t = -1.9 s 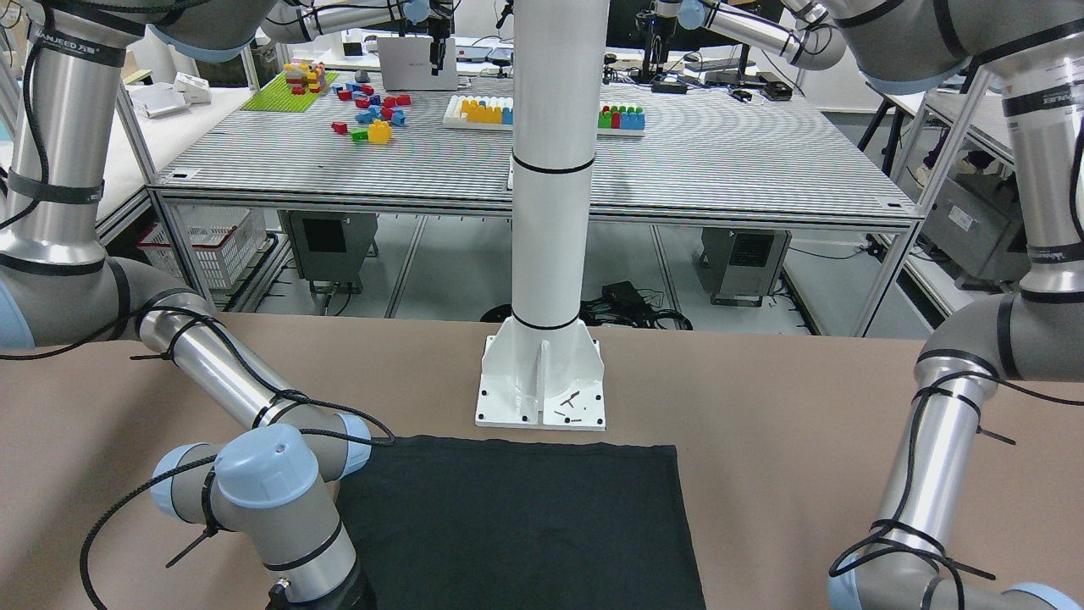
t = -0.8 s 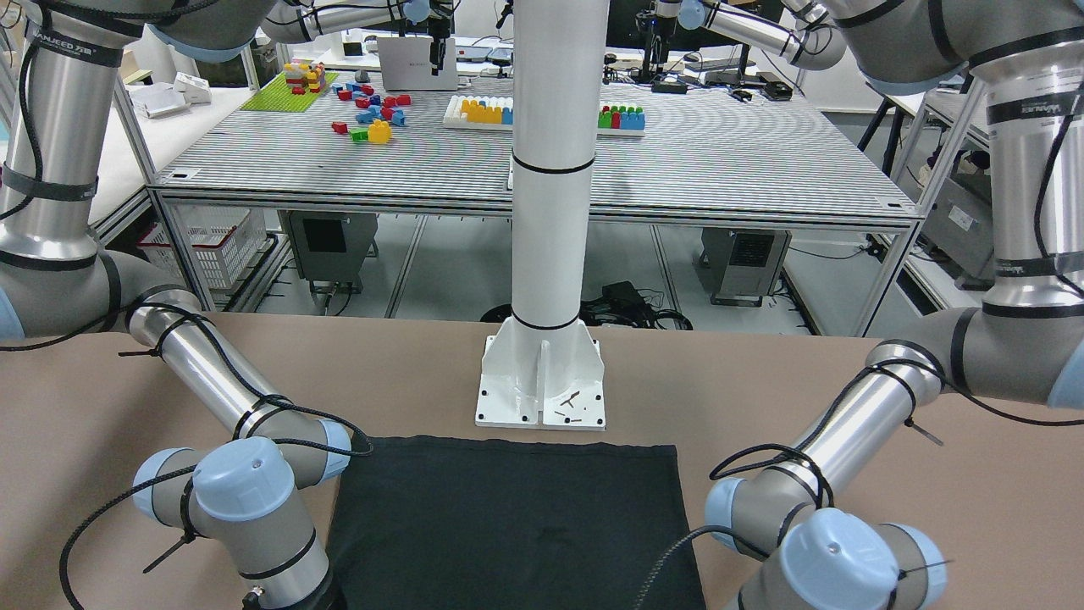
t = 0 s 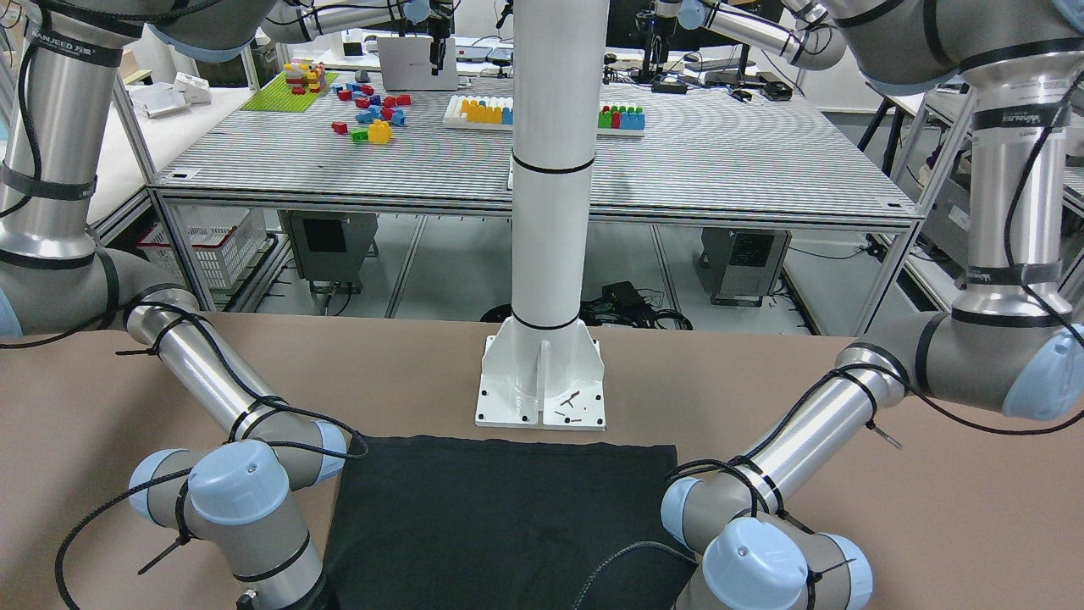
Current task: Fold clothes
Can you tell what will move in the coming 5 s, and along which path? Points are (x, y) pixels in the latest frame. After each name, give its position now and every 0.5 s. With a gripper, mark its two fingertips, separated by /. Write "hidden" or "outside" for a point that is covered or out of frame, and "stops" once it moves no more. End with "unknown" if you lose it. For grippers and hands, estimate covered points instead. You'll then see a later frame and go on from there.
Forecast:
left gripper: outside outside outside outside (338, 439)/(364, 442) (346, 427)/(365, 431) (353, 424)/(367, 428) (361, 422)/(369, 424) (369, 415)/(375, 416) stops
right gripper: outside outside outside outside (657, 545)/(712, 572) (663, 539)/(716, 564) (675, 519)/(723, 532) (686, 500)/(729, 500) (678, 466)/(708, 471) (672, 446)/(691, 453) (673, 447)/(685, 452)

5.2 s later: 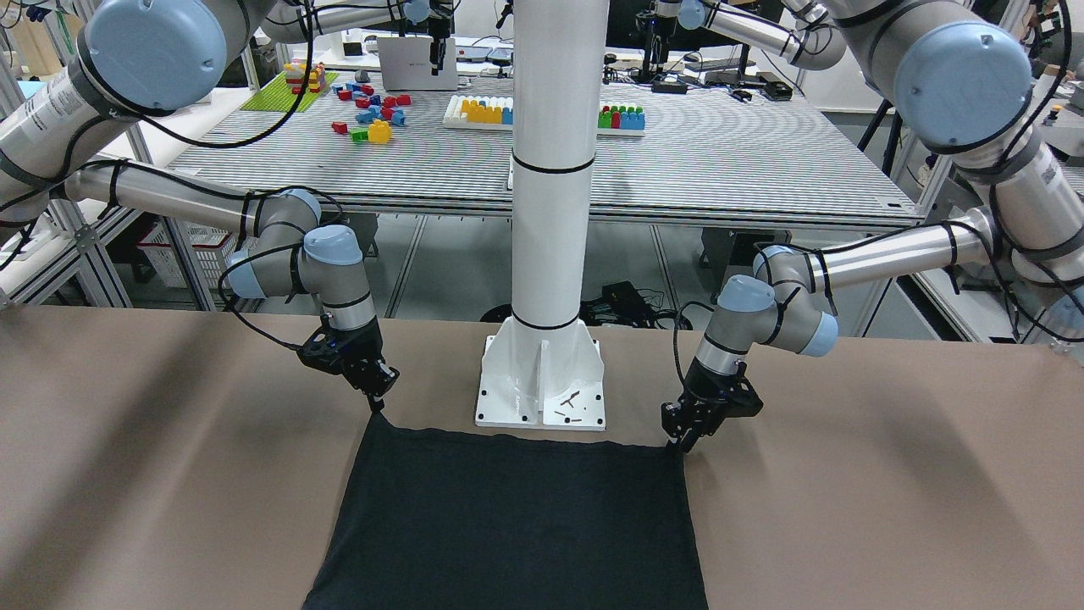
black garment: (510, 524) (511, 523) (511, 524) (501, 552) (492, 580) (418, 592) (341, 604) hidden hidden hidden hidden
left gripper: (374, 410)/(379, 410) (375, 408)/(381, 407) (371, 413)/(377, 411) (311, 485)/(319, 482) (251, 557)/(261, 552) outside outside outside outside outside outside
right gripper: (674, 447)/(683, 451) (671, 438)/(678, 439) (670, 436)/(677, 436) (704, 516)/(713, 518) (738, 596)/(748, 599) outside outside outside outside outside outside

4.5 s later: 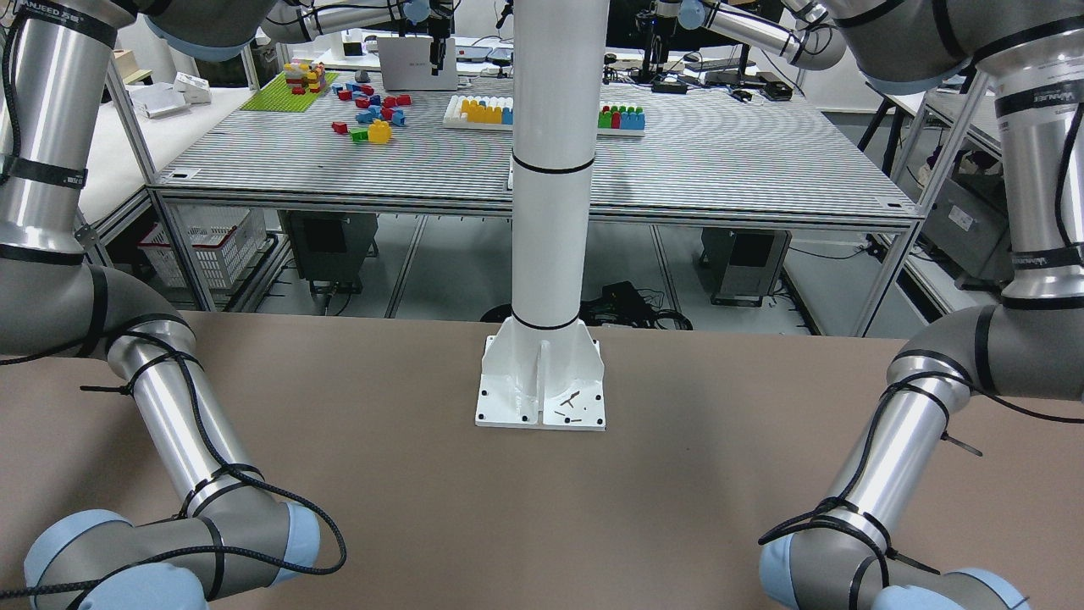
black garment: hidden hidden hidden hidden (386, 588) (409, 570) (440, 543) (454, 532) stops
left gripper: outside outside outside outside (332, 559)/(340, 554) (371, 489)/(381, 487) (426, 389)/(438, 392) (436, 365)/(457, 370) (409, 400)/(448, 403) (408, 405)/(450, 411) (408, 408)/(453, 417)

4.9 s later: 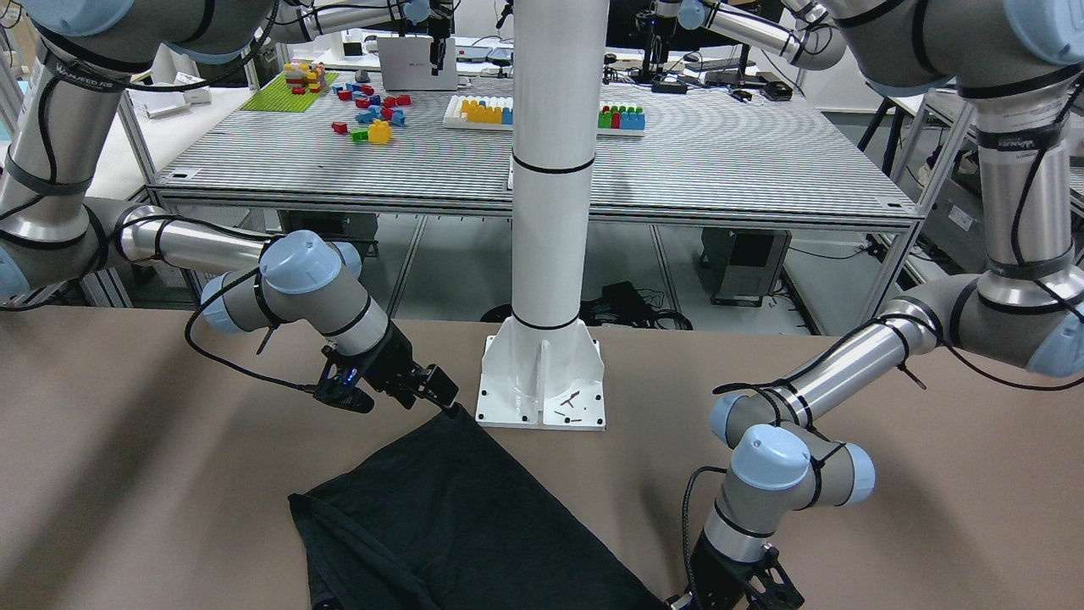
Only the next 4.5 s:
black garment: (454, 532) (487, 540) (519, 549) (550, 563) (561, 568) stops
left gripper: (408, 407)/(454, 415) (406, 415)/(451, 423) (402, 424)/(448, 432) (394, 444)/(439, 454) (414, 473)/(460, 477) (449, 506)/(496, 501) (484, 539)/(533, 525) (487, 546)/(525, 534) (482, 546)/(506, 538) (476, 546)/(487, 542)

